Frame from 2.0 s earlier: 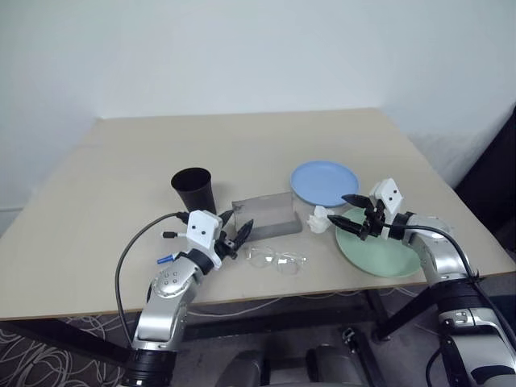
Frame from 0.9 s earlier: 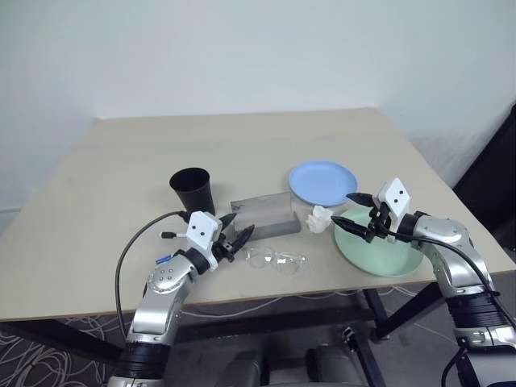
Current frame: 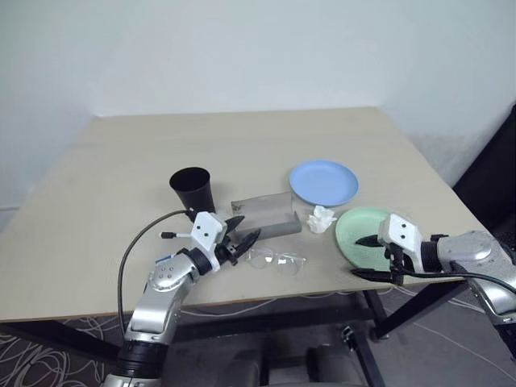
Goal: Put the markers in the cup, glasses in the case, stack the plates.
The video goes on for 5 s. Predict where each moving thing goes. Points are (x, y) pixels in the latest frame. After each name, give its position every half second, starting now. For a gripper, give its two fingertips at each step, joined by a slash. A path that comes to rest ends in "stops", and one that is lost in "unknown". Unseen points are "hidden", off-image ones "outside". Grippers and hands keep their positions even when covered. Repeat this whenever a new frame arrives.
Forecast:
green plate: (380, 242) (380, 242) (380, 242) (392, 230) (396, 220) (409, 215) (392, 193) (358, 184) (331, 178) (327, 179) (326, 180)
crumpled white tissue: (321, 219) (321, 219) (321, 219) (331, 222) (329, 221) (330, 220) (328, 219) (326, 219) (326, 219) (326, 219) (326, 210)
blue-capped marker: (187, 253) (187, 253) (187, 253) (198, 249) (197, 249) (199, 247) (196, 249) (194, 250) stops
black-capped marker: (186, 235) (186, 235) (186, 235) (197, 231) (195, 231) (198, 229) (195, 231) (192, 233) stops
left gripper: (244, 216)/(260, 229) (259, 221)/(273, 236) (259, 221)/(274, 236) (260, 218)/(275, 232) (259, 218)/(275, 233) (259, 218)/(274, 233) (259, 217)/(275, 231) stops
right gripper: (355, 243)/(350, 271) (357, 252)/(349, 278) (356, 253)/(349, 279) (361, 250)/(358, 257) (372, 237)/(369, 242) (381, 229)/(379, 235) (370, 205)/(366, 215) (352, 186)/(344, 204) (335, 177)/(324, 201) (331, 201)/(318, 223) (331, 207)/(320, 219)

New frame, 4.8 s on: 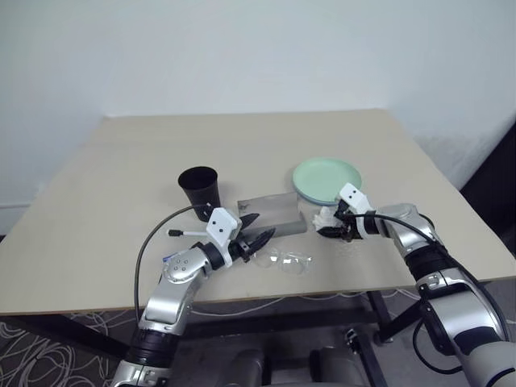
crumpled white tissue: (326, 219) (327, 195) (329, 190) (331, 186) stops
clear glasses: (279, 260) (279, 260) (279, 260) (279, 260) (275, 260) (277, 260) (279, 259) (277, 259) (282, 255) (272, 205) (272, 211)
left gripper: (260, 214)/(275, 228) (259, 214)/(274, 228) (260, 214)/(275, 229) (260, 214)/(275, 230) (263, 246)/(263, 267) (281, 239)/(280, 260) (281, 248)/(280, 261) (282, 249)/(281, 253) (285, 247)/(284, 251) (273, 199)/(273, 202) (273, 205)/(273, 208)
right gripper: (331, 214)/(317, 231) (331, 196)/(325, 202) (333, 185)/(321, 198) (333, 190)/(320, 211) (322, 211)/(315, 235) (321, 219)/(314, 244) (321, 216)/(314, 241) (322, 214)/(314, 239) (323, 212)/(314, 237) (337, 192)/(322, 212) (337, 194)/(322, 214)

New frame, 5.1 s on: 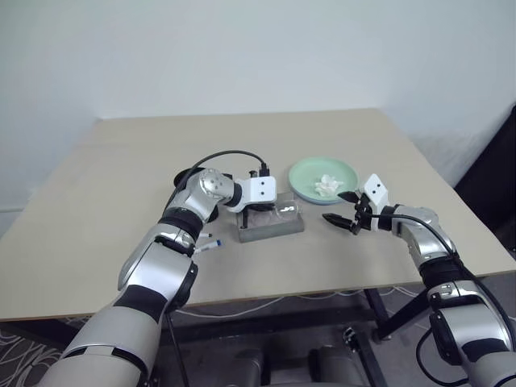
clear glasses: (272, 212) (272, 221) (271, 224) (271, 224) hidden hidden hidden hidden hidden hidden hidden
grey glasses case: (269, 217) (269, 217) (269, 217) (269, 217) (270, 223) (271, 227) (268, 227) stops
blue-capped marker: (193, 252) (193, 252) (193, 252) (193, 252) (193, 252) (193, 252) (188, 254) (185, 255) (185, 247) (186, 243) (186, 243)
left gripper: (273, 206)/(272, 209) (273, 214)/(272, 218) (276, 205)/(277, 215) (270, 181)/(270, 197) (266, 195)/(266, 204) (264, 215)/(264, 219) (245, 226)/(245, 230) (210, 243)/(209, 248) (196, 245)/(196, 259) (190, 234)/(193, 266) (181, 229)/(184, 264)
right gripper: (337, 194)/(322, 214) (335, 193)/(320, 214) (333, 193)/(318, 214) (331, 196)/(316, 216) (329, 195)/(315, 216) (328, 195)/(313, 217) (325, 197)/(311, 219) (324, 199)/(310, 221) stops

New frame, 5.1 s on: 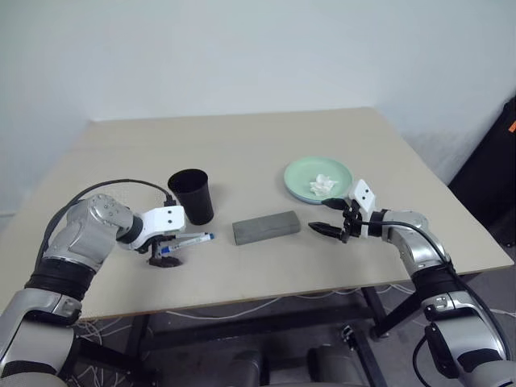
blue-capped marker: (186, 243) (187, 245) (186, 251) (203, 248) (236, 206) (207, 160) (187, 153) (192, 181) (194, 192) stops
left gripper: (179, 229)/(181, 263) (185, 241)/(185, 260) (185, 248)/(185, 258) (201, 247)/(202, 253) (232, 206)/(235, 214) (203, 163)/(211, 167) (181, 147)/(194, 150) (179, 148)/(199, 155) (176, 146)/(205, 157) (183, 159)/(203, 177) (186, 192)/(192, 222)

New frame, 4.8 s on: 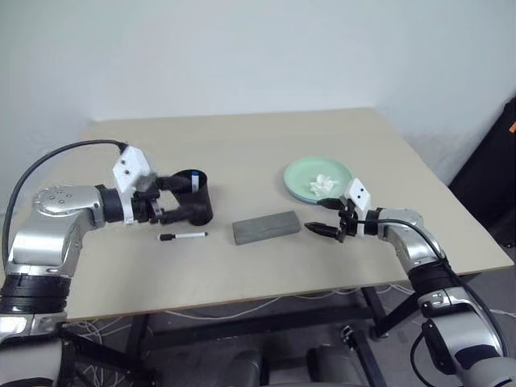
black-capped marker: (183, 236) (183, 236) (183, 236) (183, 236) (185, 240) (189, 210) (194, 158) (190, 132) (180, 145) (184, 158) (193, 187)
left gripper: (190, 182)/(198, 211) (181, 206)/(184, 237) (178, 216)/(180, 244) (178, 226)/(180, 247) (181, 236)/(182, 246) (186, 210)/(188, 215) (191, 161)/(196, 165) (188, 137)/(194, 140) (178, 146)/(186, 149) (179, 149)/(191, 153) (184, 157)/(205, 168)
right gripper: (316, 202)/(304, 224) (314, 201)/(301, 223) (314, 200)/(301, 222) (315, 199)/(302, 221) (315, 199)/(302, 221) (314, 197)/(301, 219) (312, 194)/(300, 217) (311, 192)/(300, 215) (311, 191)/(299, 214) stops

